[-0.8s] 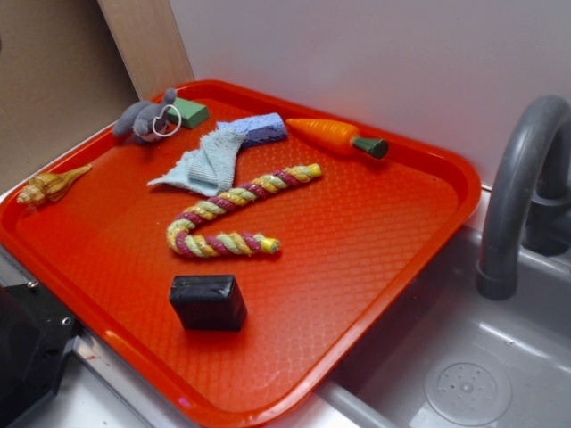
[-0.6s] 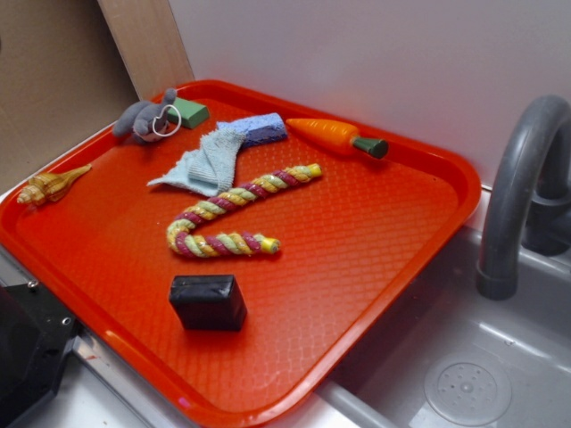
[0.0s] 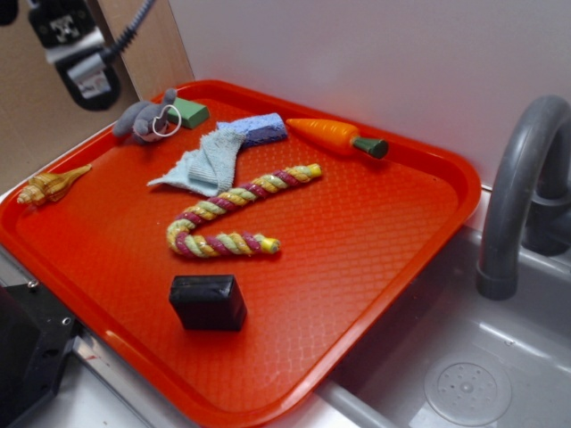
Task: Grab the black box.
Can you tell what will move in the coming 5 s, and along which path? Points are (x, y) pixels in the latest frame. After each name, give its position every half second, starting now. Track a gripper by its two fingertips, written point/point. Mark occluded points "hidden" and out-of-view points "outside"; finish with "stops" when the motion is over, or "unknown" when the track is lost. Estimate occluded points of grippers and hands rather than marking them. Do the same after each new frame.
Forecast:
black box: (208, 302) (208, 302) (208, 302) (208, 302) (216, 284) (220, 276) (218, 279) (216, 281) (219, 277) (224, 275) (229, 266)
robot's right gripper: (93, 57)/(108, 90) (162, 164)/(126, 220) (163, 167)/(125, 225) (216, 264)/(180, 330) (251, 238)/(231, 297) (250, 256)/(238, 291) (247, 265)/(227, 313) (198, 228)/(172, 290) (233, 257)/(209, 318) (258, 266)/(241, 324) (260, 284)/(245, 342)

